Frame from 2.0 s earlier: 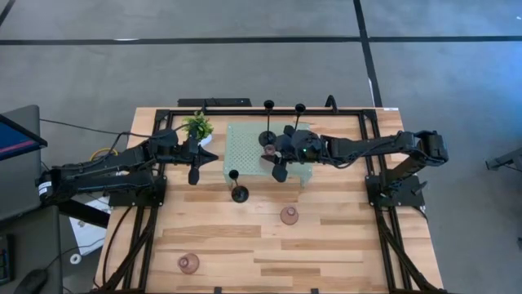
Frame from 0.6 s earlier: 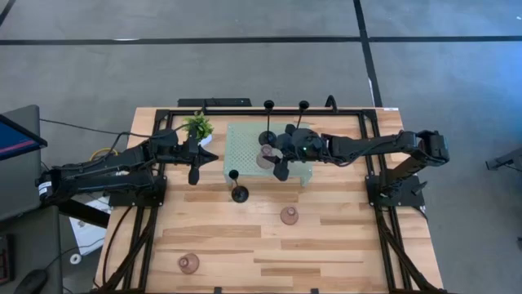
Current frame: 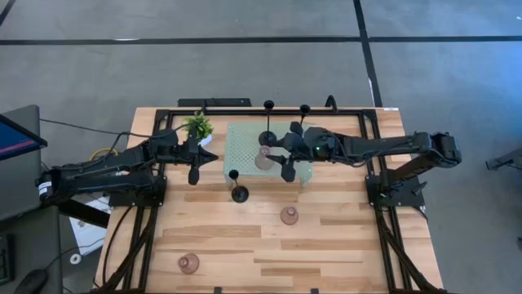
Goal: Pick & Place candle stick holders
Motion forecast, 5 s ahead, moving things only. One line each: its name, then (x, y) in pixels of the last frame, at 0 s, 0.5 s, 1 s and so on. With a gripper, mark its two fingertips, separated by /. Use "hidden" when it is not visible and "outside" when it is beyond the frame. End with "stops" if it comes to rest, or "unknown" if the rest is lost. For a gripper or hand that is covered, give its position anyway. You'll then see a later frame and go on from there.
robot's right gripper: (267, 156)/(269, 146) (275, 163)/(276, 154) (298, 153)/(298, 153) (299, 145)/(299, 145) (294, 139)/(294, 139) (293, 134)/(293, 134) (294, 150)/(294, 150) (300, 179)/(300, 179) (306, 206)/(306, 206) (294, 220)/(294, 217) (293, 228)/(292, 221)

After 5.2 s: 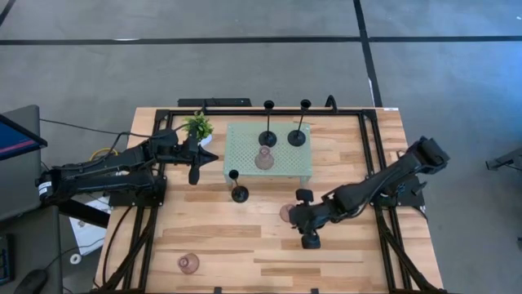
pink glass candle holder: (288, 213) (288, 213) (288, 213) (288, 209) (287, 198) (288, 172) (290, 159) (291, 151) stops
robot's right gripper: (292, 228)/(292, 221) (289, 219)/(288, 211) (290, 215)/(290, 213) (294, 212)/(294, 212) (293, 192)/(293, 192) (292, 167)/(292, 167) (292, 160)/(292, 160) (294, 143)/(294, 143) (295, 144)/(295, 144) (292, 142)/(292, 142) (292, 149)/(293, 143)

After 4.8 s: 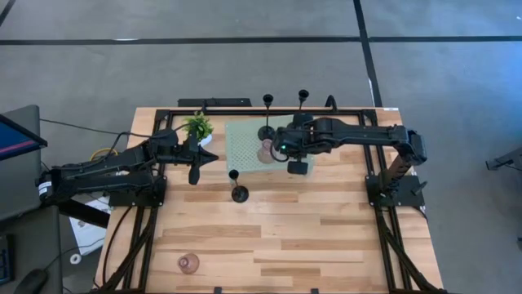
robot's right gripper: (292, 147)/(292, 143) (291, 152)/(291, 143) (311, 169)/(311, 168) (319, 174)/(319, 174) (323, 168)/(323, 168) (324, 159)/(324, 159) (319, 159)/(319, 159) (312, 167)/(312, 167) (310, 161)/(310, 161) (305, 167)/(305, 167) (304, 173)/(304, 173)

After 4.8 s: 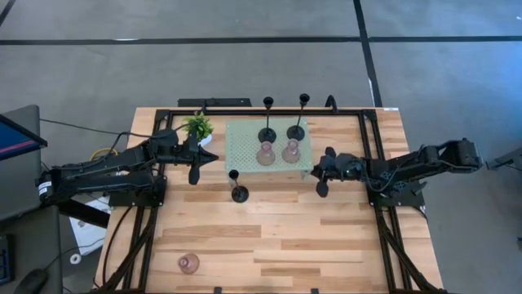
robot's left gripper: (218, 157)/(218, 157) (218, 157)/(218, 157) (218, 157)/(218, 158) (219, 186)/(219, 186) (229, 194)/(229, 194) (236, 181)/(236, 184) (235, 181)/(235, 189) (234, 181)/(234, 189) (235, 176)/(236, 183) (243, 175)/(244, 182) (242, 182)/(242, 184)
robot's right gripper: (304, 171)/(304, 171) (308, 167)/(308, 167) (313, 176)/(313, 176) (306, 192)/(306, 192) stops

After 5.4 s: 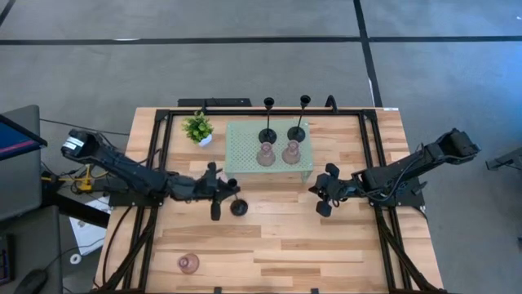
tall black candlestick: (237, 198) (237, 168) (238, 138) (240, 123) (242, 119) (243, 120) (243, 121) stops
robot's left gripper: (240, 190)/(240, 191) (244, 198)/(244, 199) (241, 130)/(241, 131) (245, 102)/(246, 102) (246, 103)/(247, 103) (248, 104)/(248, 105) (248, 106)/(250, 108) (243, 102)/(247, 107) (235, 101)/(241, 108) (225, 115)/(229, 122) (205, 185)/(205, 188)

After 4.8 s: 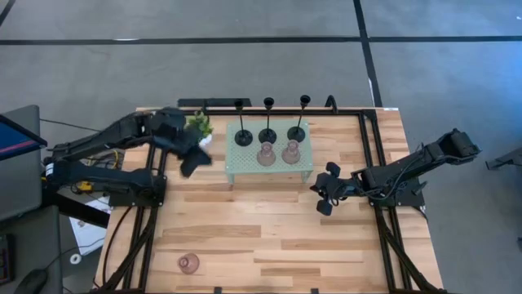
pink glass candle holder: (188, 263) (188, 263) (188, 263) (188, 263) (188, 263) (188, 263) (187, 257) (186, 242) (185, 231) (188, 224) (188, 223)
robot's left gripper: (212, 160)/(212, 164) (194, 215)/(194, 216) (195, 239)/(195, 239) (205, 237)/(205, 237) (188, 251)/(188, 251) (182, 257)/(182, 257) (181, 273)/(181, 273) (189, 262)/(189, 262) (190, 238)/(190, 238) (185, 244)/(185, 244) (179, 227)/(179, 227)

